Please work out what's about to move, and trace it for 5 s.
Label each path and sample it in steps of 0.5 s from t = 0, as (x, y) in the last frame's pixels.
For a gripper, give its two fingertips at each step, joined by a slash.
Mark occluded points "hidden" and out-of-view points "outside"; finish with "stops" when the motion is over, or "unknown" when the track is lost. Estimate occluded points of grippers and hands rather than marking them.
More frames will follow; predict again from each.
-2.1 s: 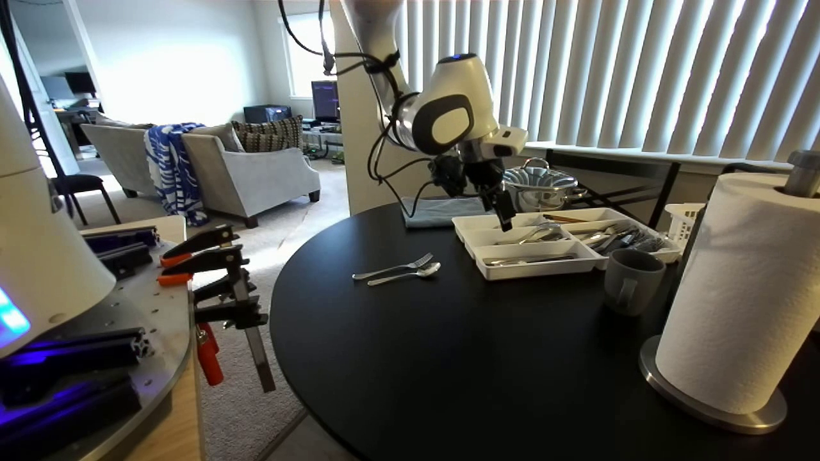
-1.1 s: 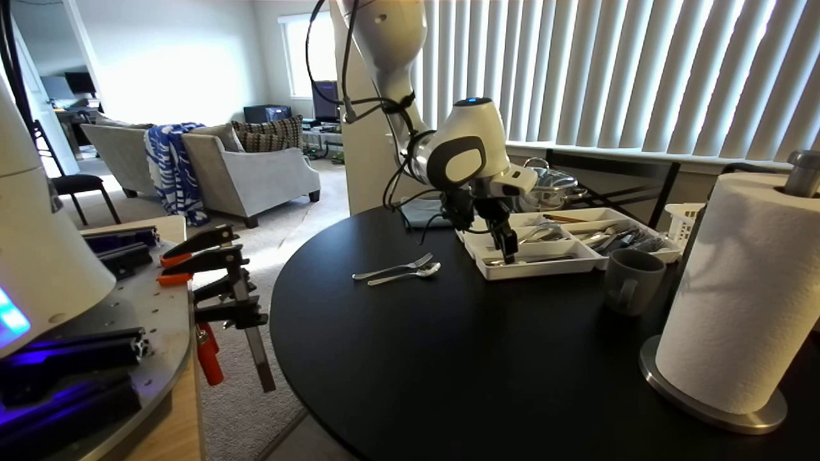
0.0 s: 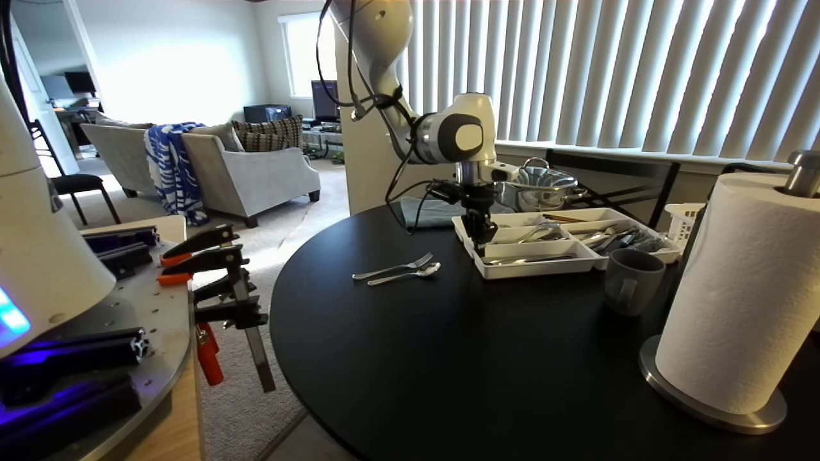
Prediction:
gripper: (481, 257)/(480, 257) (476, 233)/(476, 233) (489, 239)/(489, 239) (511, 234)/(511, 234) (526, 239)/(526, 239) (520, 241)/(520, 241) (516, 243)/(516, 242) (516, 243)/(516, 243) (517, 246)/(515, 243) (518, 261)/(510, 249) (516, 267)/(511, 259)

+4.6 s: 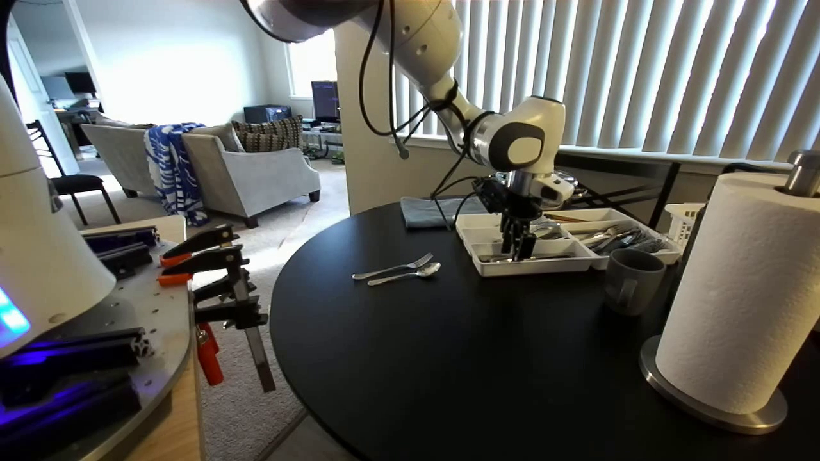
silver table knife: (525, 257) (526, 258) (527, 259) (527, 259) (527, 259) (527, 259) (530, 256) (540, 250) (554, 233) (551, 222) (543, 216)
gripper: (514, 269)/(506, 255) (517, 266)/(513, 260) (523, 260)/(523, 260) (530, 258)/(527, 255) (529, 262)/(519, 251) (517, 269)/(508, 260) (510, 262)/(508, 260) (521, 257)/(519, 256) (539, 241)/(537, 239) (542, 230)/(541, 229) (524, 227)/(523, 225)

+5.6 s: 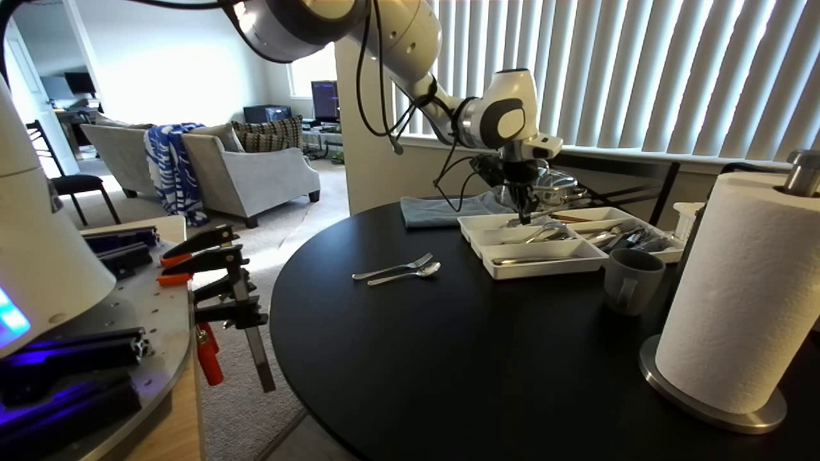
silver table knife: (542, 214) (536, 195) (509, 200) (472, 211) (454, 217) (447, 223) (446, 236) (445, 248) (433, 261) (418, 274) (418, 281)
gripper: (526, 224)/(525, 223) (522, 207)/(520, 206) (492, 211)/(491, 210) (455, 217)/(454, 216) (431, 228)/(431, 226) (431, 227)/(431, 225) (432, 246)/(431, 245) (424, 257)/(423, 256) (408, 279)/(407, 279) (393, 283)/(392, 283) (392, 291)/(391, 289)

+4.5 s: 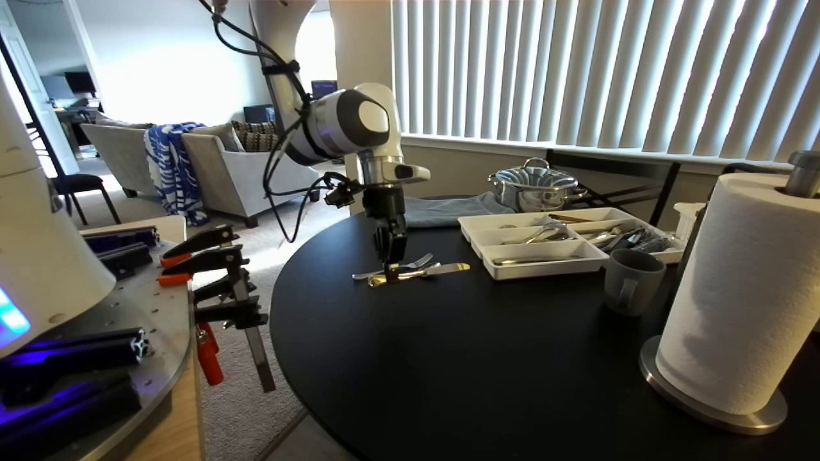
silver table knife: (418, 274) (418, 281) (419, 287) (419, 283) (418, 286) (415, 287) (416, 291) stops
gripper: (394, 283)/(392, 282) (391, 290)/(390, 289) (393, 298)/(392, 296) (394, 291)/(393, 290) (391, 293)/(390, 292) (388, 296)/(388, 294) (390, 298)/(386, 292) (392, 293)/(385, 280) (395, 278)/(386, 264) (391, 254)/(380, 240) (393, 241)/(384, 225)

